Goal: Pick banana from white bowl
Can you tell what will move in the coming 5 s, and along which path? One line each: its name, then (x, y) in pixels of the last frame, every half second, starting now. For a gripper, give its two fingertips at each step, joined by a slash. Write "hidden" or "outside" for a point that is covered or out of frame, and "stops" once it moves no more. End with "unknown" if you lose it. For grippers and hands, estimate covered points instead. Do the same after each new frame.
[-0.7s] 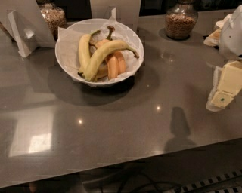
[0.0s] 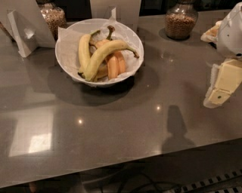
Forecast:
robot gripper: (202, 38)/(207, 106) (178, 26)/(188, 91) (155, 13)/(168, 76) (131, 7)/(152, 67) (118, 5)/(142, 64) (106, 11)/(133, 62) (101, 26)/(122, 60) (99, 37)/(114, 61) (97, 39)/(113, 62) (96, 41)/(109, 62) (98, 46)/(106, 59)

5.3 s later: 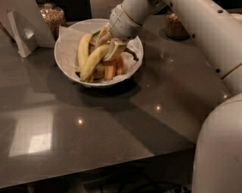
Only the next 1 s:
long curved yellow banana: (103, 55) (102, 53) (102, 46)
robot gripper: (96, 46)/(104, 60) (95, 45)/(104, 58) (95, 39)/(104, 52)

